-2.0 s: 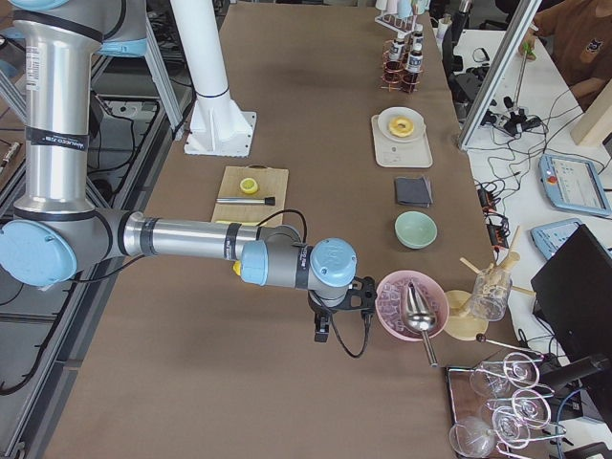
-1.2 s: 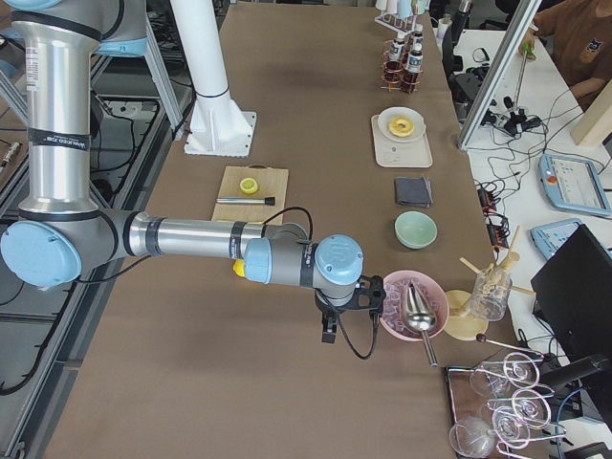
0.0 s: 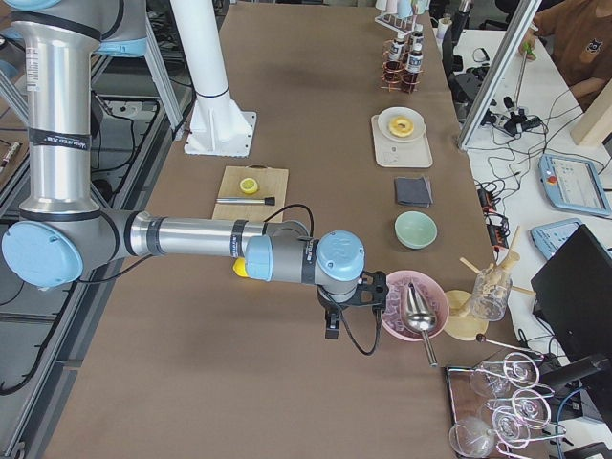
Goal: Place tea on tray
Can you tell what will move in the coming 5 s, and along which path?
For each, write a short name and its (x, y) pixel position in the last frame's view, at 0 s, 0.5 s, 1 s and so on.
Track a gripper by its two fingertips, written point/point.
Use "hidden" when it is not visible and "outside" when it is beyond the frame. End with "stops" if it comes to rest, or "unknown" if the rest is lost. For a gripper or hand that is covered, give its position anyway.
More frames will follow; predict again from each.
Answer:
robot's left gripper: outside outside outside outside outside (376, 17)/(373, 28) (383, 25)/(380, 36) (392, 26)/(389, 37) (399, 23)/(397, 34) (402, 28)/(400, 37) (403, 32)/(402, 40)

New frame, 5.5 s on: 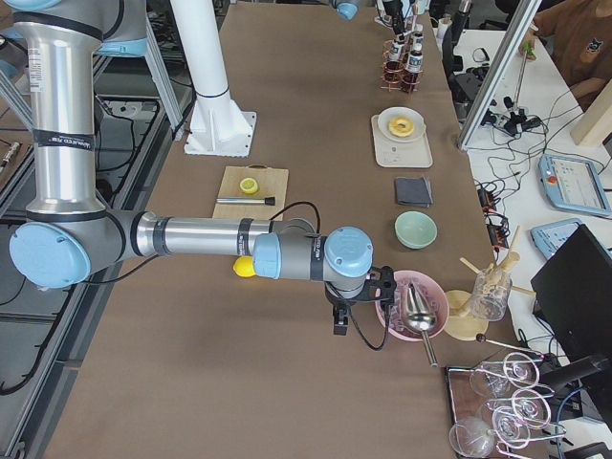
dark tea bottle with white cap: (394, 60) (398, 50) (401, 39) (402, 15) (390, 26) (375, 47) (360, 68) (347, 83) (335, 98) (322, 112) (321, 115)
robot's left gripper: (404, 35)/(403, 41) (405, 35)/(404, 39) (413, 17)/(412, 21) outside outside (377, 19)/(377, 22) (367, 40)/(367, 45) (347, 71)/(347, 76) (330, 85)/(329, 90) (328, 89)/(328, 94) (329, 94)/(329, 99)

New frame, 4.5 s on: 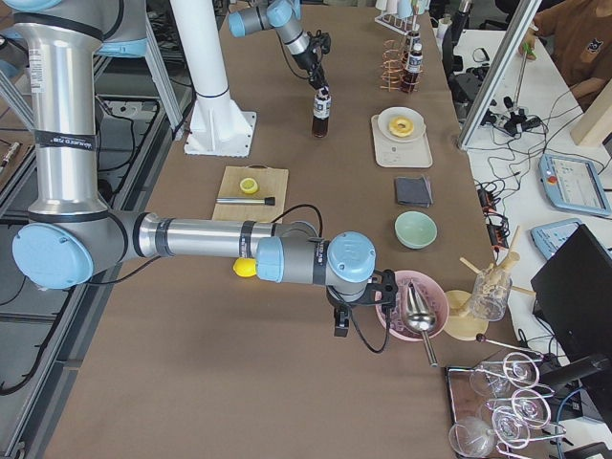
robot's left gripper: (328, 89)/(328, 94) (330, 94)/(329, 99) (331, 90)/(330, 99) (339, 75)/(338, 87) (364, 51)/(366, 61) (379, 34)/(382, 42) (381, 6)/(385, 13) outside outside stops
robot's right gripper: (342, 291)/(340, 326) (343, 290)/(341, 325) (345, 289)/(344, 324) (350, 286)/(349, 322) (355, 282)/(355, 317) (364, 275)/(365, 310) (372, 260)/(373, 294) (379, 237)/(379, 268) (380, 177)/(381, 202) (369, 129)/(372, 149) (354, 109)/(354, 127)

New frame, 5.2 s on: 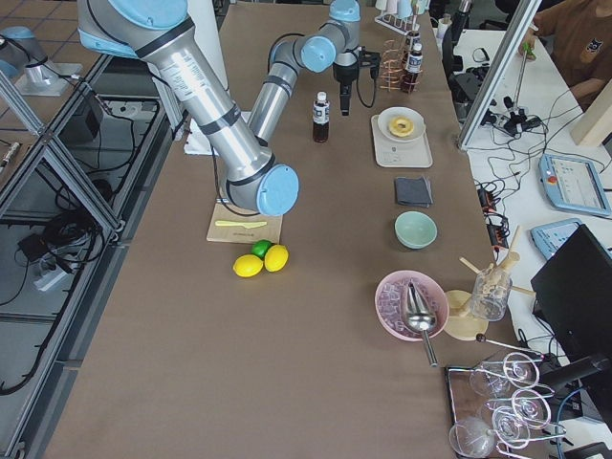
dark tea bottle with white cap: (321, 119) (321, 119) (321, 119) (321, 119) (321, 119) (321, 119) (321, 119) (322, 118) (323, 116) (330, 116) (359, 124)
robot's right gripper: (346, 97)/(345, 115) (335, 83)/(334, 101) (325, 84)/(323, 100) (317, 85)/(317, 100) (321, 86)/(321, 100) (324, 89)/(324, 102) (322, 92)/(322, 103) (323, 95)/(323, 103) (324, 96)/(324, 103) (332, 91)/(331, 97) (365, 90)/(365, 95)

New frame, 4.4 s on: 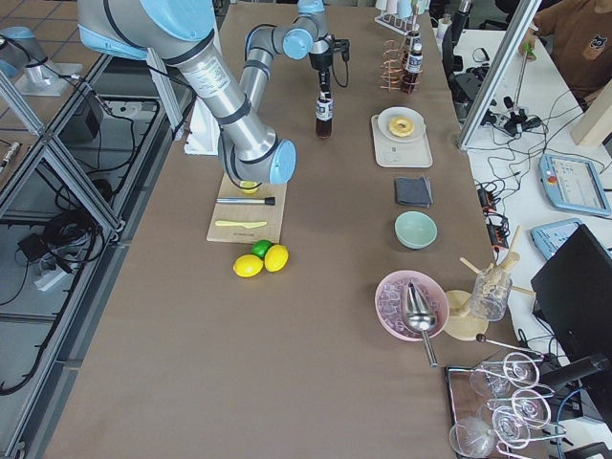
dark tea bottle with white cap: (324, 115) (354, 122) (383, 130) (410, 137) (410, 138) (410, 140) (409, 142) hidden hidden hidden hidden
robot's right gripper: (328, 93)/(328, 98) (356, 88)/(356, 94) (404, 104)/(405, 110) (420, 112)/(421, 118) (414, 114)/(415, 119) (416, 117)/(417, 122) (417, 110)/(420, 123) (425, 107)/(428, 128) (415, 161)/(420, 185) (396, 230)/(405, 256) (360, 280)/(367, 310)

